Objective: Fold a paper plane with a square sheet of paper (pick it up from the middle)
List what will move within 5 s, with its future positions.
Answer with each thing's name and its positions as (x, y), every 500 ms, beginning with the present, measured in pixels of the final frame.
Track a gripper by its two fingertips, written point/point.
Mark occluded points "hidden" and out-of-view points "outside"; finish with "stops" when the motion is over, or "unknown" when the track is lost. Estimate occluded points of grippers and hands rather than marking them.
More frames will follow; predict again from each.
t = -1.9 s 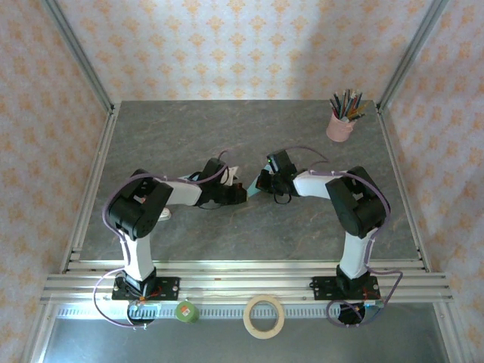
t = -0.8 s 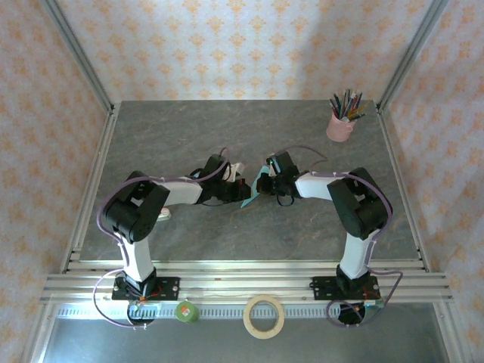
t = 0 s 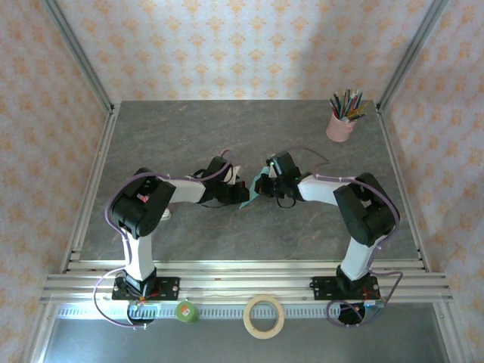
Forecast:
robot's left gripper: (250, 199)/(250, 199) (249, 199)/(250, 198) (249, 199)/(249, 199) (249, 198)/(249, 198) (254, 193)/(255, 193) (253, 194)/(253, 194) (252, 194)/(253, 194) (238, 174)/(251, 172) (199, 170)/(223, 166) (195, 171)/(219, 168) (197, 172)/(220, 170)
robot's right gripper: (256, 188)/(256, 188) (254, 194)/(254, 194) (257, 193)/(257, 193) (267, 185)/(267, 185) (265, 185)/(265, 185) (276, 179)/(276, 179) (290, 171)/(290, 172) (285, 160)/(293, 165) (263, 176)/(281, 186) (258, 176)/(276, 187) (265, 181)/(278, 191)

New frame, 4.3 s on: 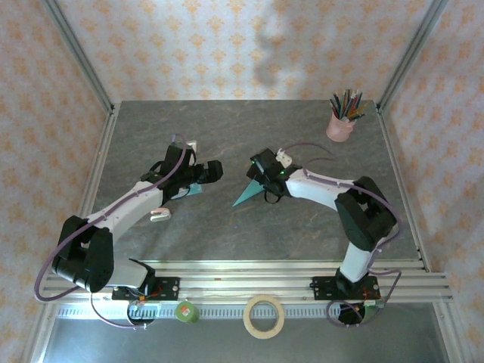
teal paper plane: (259, 183) (259, 183) (254, 182) (242, 179) (231, 176) (227, 177) (234, 184) (238, 188) (240, 185) stops
robot's left gripper: (194, 171)/(218, 168) (196, 172)/(220, 169) (199, 174)/(222, 171) (199, 175)/(222, 172) (191, 176)/(210, 165) (189, 179)/(205, 167) (207, 191)/(222, 181) (222, 188)/(231, 184) (225, 181)/(226, 181) (228, 177)/(229, 176) (229, 181)/(229, 181)
robot's right gripper: (256, 172)/(275, 184) (262, 178)/(277, 189) (265, 186)/(275, 194) (267, 190)/(268, 191) (248, 168)/(248, 168) (238, 184)/(238, 184) (248, 188)/(248, 188) (249, 189)/(249, 189) (252, 187)/(252, 187) (257, 180)/(257, 180) (256, 184)/(260, 185)

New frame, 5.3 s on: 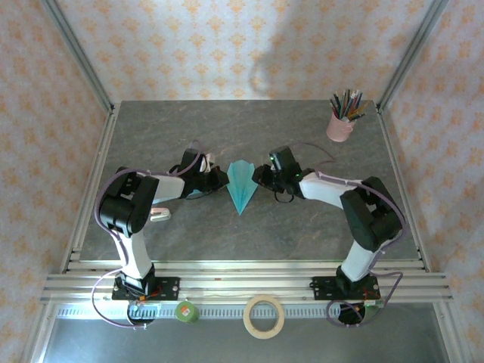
teal paper plane: (241, 184) (241, 184) (241, 184) (241, 184) (241, 185) (241, 186) (245, 178) (256, 160) (265, 148) stops
robot's left gripper: (229, 181)/(230, 181) (229, 181)/(230, 181) (229, 181)/(230, 181) (229, 182)/(229, 182) (228, 182)/(229, 182) (228, 183)/(229, 182) (224, 180)/(230, 176) (197, 168)/(212, 159) (191, 172)/(209, 162) stops
robot's right gripper: (255, 178)/(262, 181) (237, 190)/(248, 192) (231, 192)/(244, 194) (235, 194)/(245, 195) (239, 194)/(243, 194) (239, 195)/(243, 196) (242, 193)/(244, 193) (257, 163)/(258, 163) (266, 158)/(267, 158) (264, 158)/(270, 158) (262, 159)/(272, 158)

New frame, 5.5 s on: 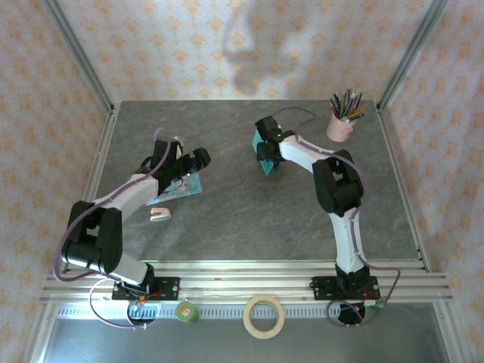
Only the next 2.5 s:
robot's left gripper: (186, 168)/(206, 157) (157, 148)/(178, 134) (127, 173)/(151, 158) (131, 180)/(158, 172) (137, 173)/(163, 168) (137, 169)/(163, 164)
robot's right gripper: (263, 155)/(277, 154) (289, 125)/(316, 131) (345, 161)/(369, 176) (337, 166)/(363, 176) (329, 165)/(354, 172) (331, 165)/(356, 172)

